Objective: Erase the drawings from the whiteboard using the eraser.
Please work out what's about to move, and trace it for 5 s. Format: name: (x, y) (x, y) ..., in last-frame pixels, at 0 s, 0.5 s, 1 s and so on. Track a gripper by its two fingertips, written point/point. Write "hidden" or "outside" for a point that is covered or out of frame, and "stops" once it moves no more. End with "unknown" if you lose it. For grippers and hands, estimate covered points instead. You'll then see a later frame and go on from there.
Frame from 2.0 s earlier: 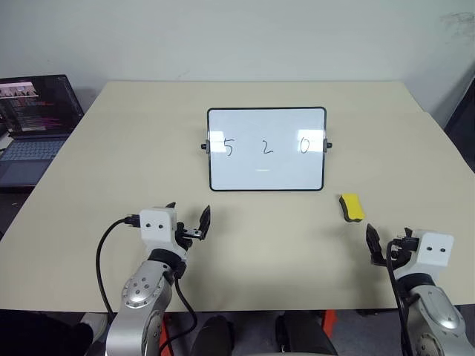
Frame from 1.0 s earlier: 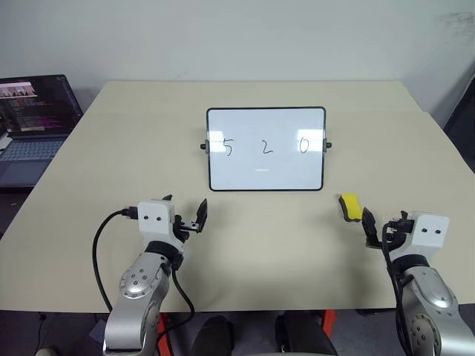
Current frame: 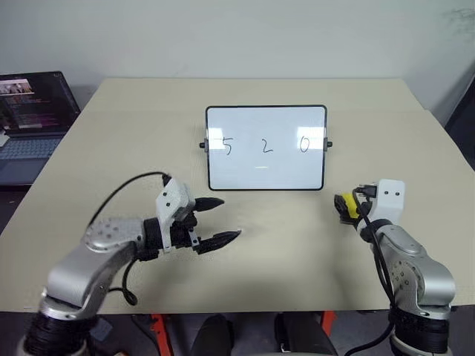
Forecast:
yellow and black eraser: (351, 207) (351, 207) (351, 207) (351, 206) (351, 204) (353, 191) (331, 159) (286, 137) (244, 120) (224, 126) (228, 130)
left gripper: (224, 202)/(241, 231) (223, 178)/(234, 214) (224, 173)/(234, 209) (226, 173)/(237, 209) (226, 170)/(237, 205) (215, 155)/(230, 188) (168, 155)/(197, 175) (181, 155)/(208, 174) (187, 159)/(215, 178) (186, 165)/(214, 182) (183, 167)/(212, 185)
right gripper: (335, 195)/(370, 196) (331, 196)/(367, 197) (332, 197)/(366, 197) (334, 197)/(364, 197) (339, 198)/(361, 199) (340, 185)/(362, 185) (320, 156)/(341, 153) (276, 136)/(296, 131) (234, 121)/(253, 114) (215, 128)/(232, 120) (218, 132)/(236, 124)

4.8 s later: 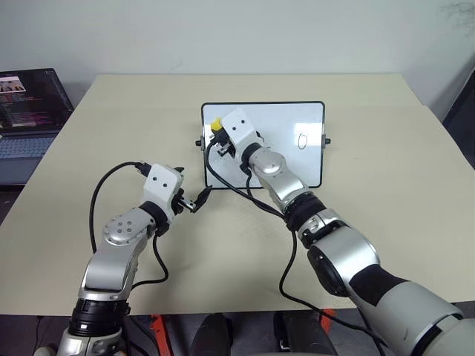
yellow and black eraser: (223, 131) (234, 128) (226, 133) (229, 134) (232, 135) (229, 148) (227, 159) (222, 133) (218, 114) (222, 132) (226, 149)
left gripper: (184, 168)/(212, 185) (183, 166)/(211, 183) (175, 165)/(205, 181) (173, 165)/(204, 181) (170, 166)/(202, 182) (167, 165)/(200, 181) (168, 162)/(200, 179) (173, 159)/(204, 177) (176, 159)/(207, 177) (174, 159)/(205, 177) (172, 159)/(204, 177)
right gripper: (214, 133)/(232, 125) (224, 131)/(242, 122) (217, 135)/(235, 127) (219, 136)/(237, 128) (222, 138)/(240, 130) (220, 150)/(237, 142) (217, 162)/(235, 153) (212, 136)/(229, 127) (209, 117)/(226, 108) (213, 135)/(230, 126) (217, 152)/(234, 143)

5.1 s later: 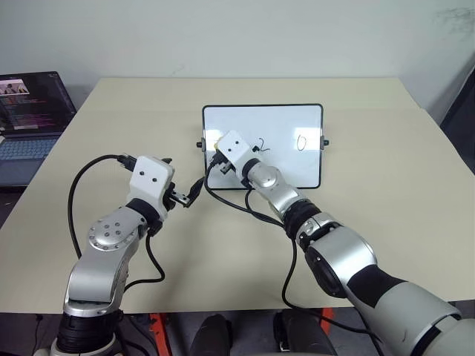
yellow and black eraser: (227, 153) (233, 143) (237, 122) (240, 133) (234, 146) (232, 162) (237, 158) (245, 155) (254, 153) (266, 143) (278, 121)
left gripper: (172, 159)/(204, 177) (177, 158)/(208, 176) (180, 158)/(212, 176) (182, 159)/(212, 177) (182, 157)/(213, 176) (182, 159)/(213, 177) (183, 158)/(214, 177) (192, 160)/(221, 180) (204, 163)/(232, 184) (211, 166)/(238, 187) (213, 168)/(239, 190)
right gripper: (217, 156)/(235, 147) (224, 146)/(241, 137) (227, 125)/(245, 116) (231, 136)/(249, 127) (225, 149)/(242, 140) (222, 165)/(239, 156) (228, 160)/(246, 152) (235, 157)/(253, 149) (244, 156)/(262, 147) (256, 145)/(274, 137) (268, 122)/(286, 115)

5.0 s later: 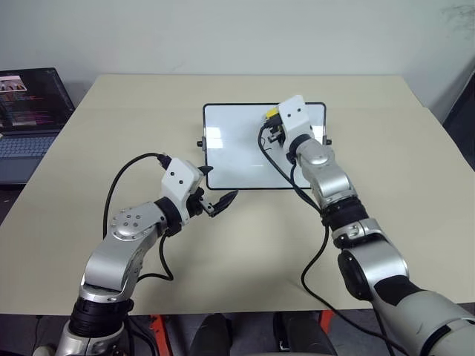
yellow and black eraser: (278, 121) (280, 113) (278, 114) (271, 143) (270, 156) (265, 144) (261, 131) (262, 138) (268, 144) (270, 149) (273, 155)
left gripper: (213, 168)/(239, 190) (212, 168)/(238, 190) (212, 168)/(237, 191) (212, 168)/(237, 191) (211, 172)/(236, 194) (211, 171)/(237, 194) (212, 170)/(237, 193) (208, 174)/(234, 197) (200, 182)/(229, 203) (188, 180)/(222, 200) (181, 177)/(218, 198)
right gripper: (268, 122)/(286, 115) (270, 114)/(289, 108) (269, 115)/(287, 108) (261, 145)/(279, 137) (260, 159)/(278, 151) (256, 146)/(274, 138) (251, 133)/(269, 125) (253, 140)/(271, 132) (258, 146)/(276, 138) (260, 151)/(278, 143) (263, 157)/(281, 149)

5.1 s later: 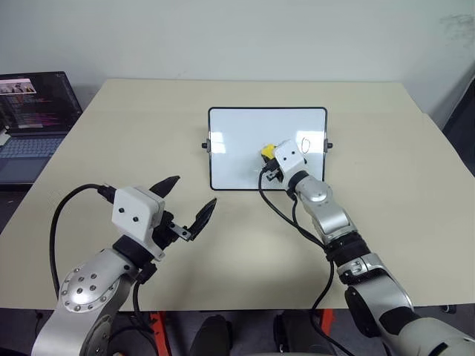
yellow and black eraser: (274, 156) (289, 158) (293, 154) (294, 151) (318, 133) (334, 136) (333, 136) (327, 129) (316, 131) (307, 135) (309, 155)
left gripper: (180, 177)/(217, 197) (182, 171)/(217, 193) (186, 167)/(220, 190) (189, 164)/(224, 187) (191, 162)/(225, 186) (194, 161)/(227, 185) (195, 159)/(228, 182) (194, 156)/(228, 179) (197, 156)/(230, 180) stops
right gripper: (264, 159)/(282, 151) (279, 159)/(298, 152) (283, 154)/(302, 148) (284, 151)/(303, 145) (308, 133)/(328, 128) (324, 136)/(344, 131) (323, 136)/(343, 131) (316, 128)/(336, 124) (306, 130)/(326, 126) (297, 134)/(317, 130) (299, 154)/(319, 150)

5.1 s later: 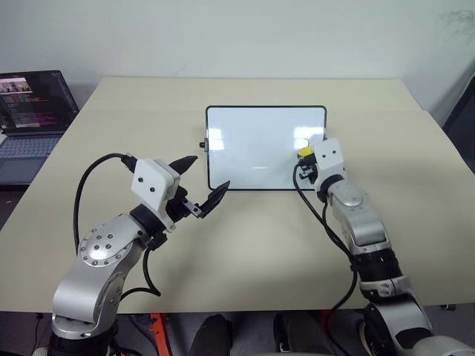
yellow and black eraser: (310, 159) (317, 170) (313, 129) (311, 142) (315, 158) (331, 168) (351, 174) (361, 192) (349, 190) (345, 192) (347, 194)
left gripper: (198, 156)/(230, 181) (200, 156)/(232, 182) (203, 157)/(234, 182) (204, 158)/(236, 183) (207, 158)/(238, 184) (208, 159)/(239, 185) (205, 161)/(237, 185) (199, 175)/(229, 194) (211, 196)/(235, 223) stops
right gripper: (299, 158)/(319, 154) (307, 169)/(327, 165) (302, 128)/(323, 124) (300, 141)/(320, 136) (304, 157)/(324, 153) (320, 167)/(340, 163) (340, 171)/(361, 169) (350, 189)/(370, 187) (338, 187)/(358, 184) (334, 189)/(355, 187) (335, 191)/(356, 189)

